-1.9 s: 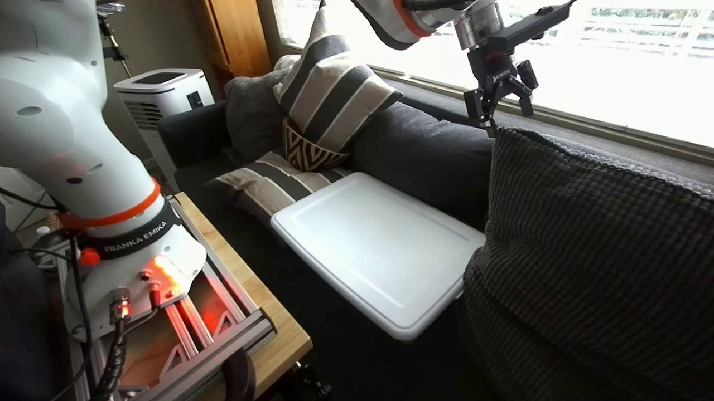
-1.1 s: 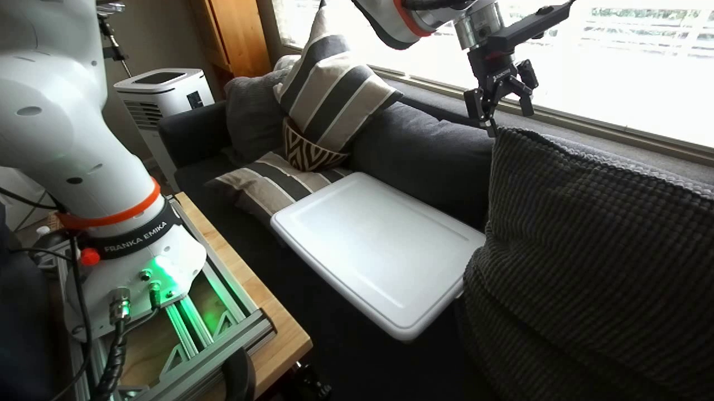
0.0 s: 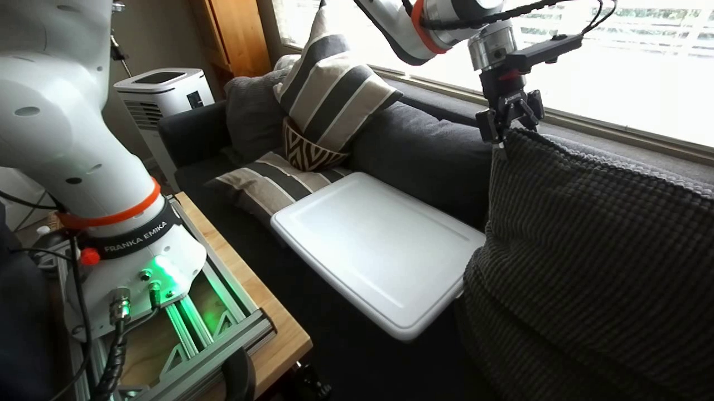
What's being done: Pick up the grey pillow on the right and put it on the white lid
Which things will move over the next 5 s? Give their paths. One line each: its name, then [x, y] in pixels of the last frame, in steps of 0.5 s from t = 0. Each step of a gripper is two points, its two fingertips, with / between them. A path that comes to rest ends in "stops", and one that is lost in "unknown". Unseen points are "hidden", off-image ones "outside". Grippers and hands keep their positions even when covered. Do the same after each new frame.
grey corduroy pillow: [611, 290] [611, 293] [612, 291] [614, 280] [617, 260] [612, 235] [594, 214] [543, 197] [524, 192] [514, 189] [509, 183]
gripper: [534, 145]/[508, 159] [535, 161]/[526, 166] [533, 162]/[530, 163] [562, 121]/[558, 123] [589, 78]/[582, 81] outside outside outside outside outside outside

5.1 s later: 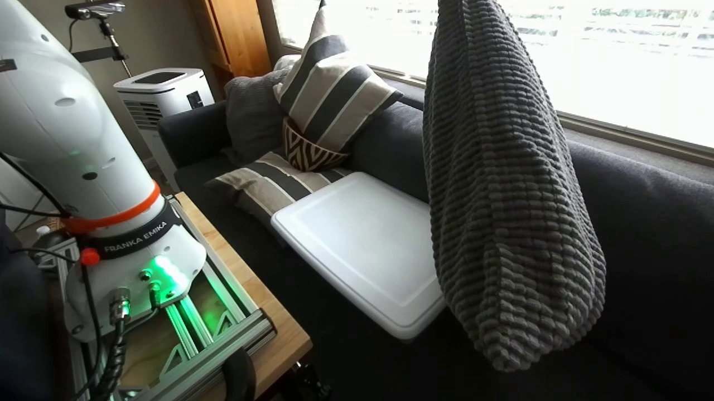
grey corduroy pillow: [509, 182] [477, 149] [486, 120] [474, 123] [465, 132] [452, 165] [451, 175] stops
gripper: outside outside outside outside outside outside outside outside outside/[387, 1] [397, 3]/[351, 8] outside/[342, 2]

